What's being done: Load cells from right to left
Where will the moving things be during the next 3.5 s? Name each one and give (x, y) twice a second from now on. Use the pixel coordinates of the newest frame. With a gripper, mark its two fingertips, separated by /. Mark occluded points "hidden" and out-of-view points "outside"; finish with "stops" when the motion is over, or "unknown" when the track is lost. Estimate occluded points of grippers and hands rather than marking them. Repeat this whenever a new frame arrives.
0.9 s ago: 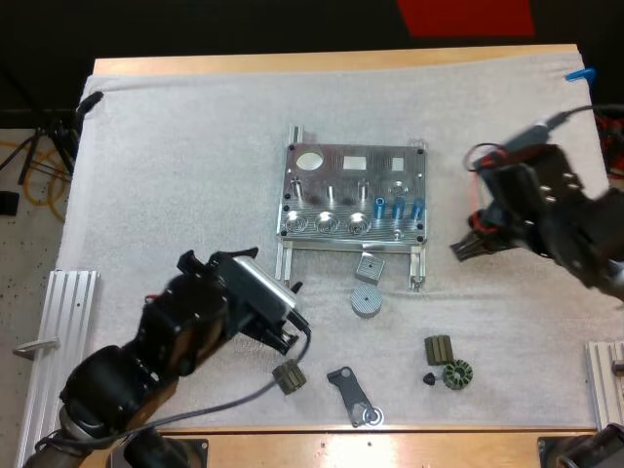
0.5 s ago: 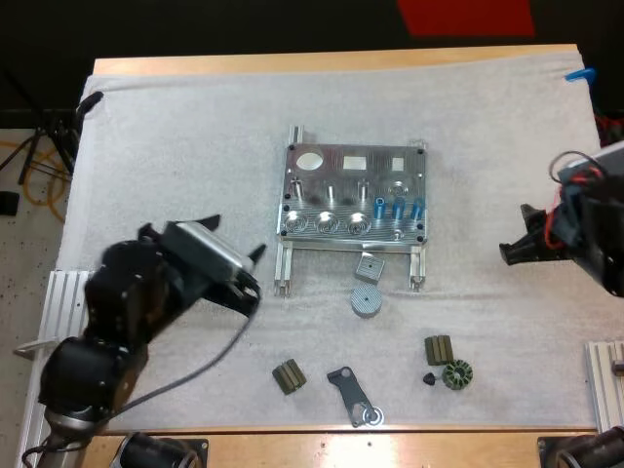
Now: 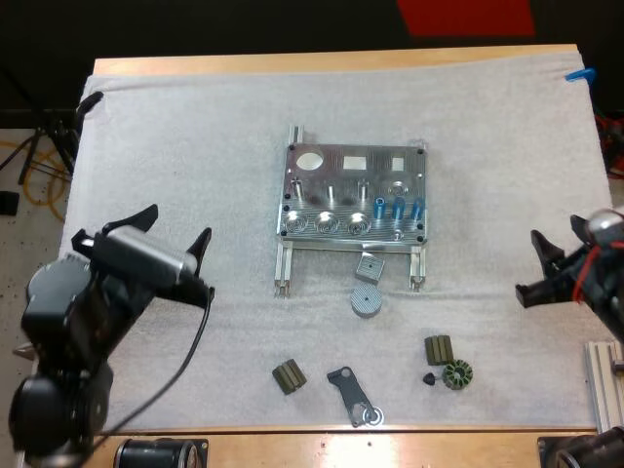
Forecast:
robot's left gripper: (160, 210)/(209, 226) (134, 269)/(189, 290) (136, 320)/(190, 340) (154, 331)/(203, 348) (152, 331)/(202, 346) (152, 335)/(201, 346) (123, 337)/(175, 340) (122, 338)/(174, 340)
robot's right gripper: (536, 239)/(573, 216) (549, 274)/(588, 253) (539, 296)/(576, 274) (542, 337)/(576, 315) (549, 348)/(584, 330) stops

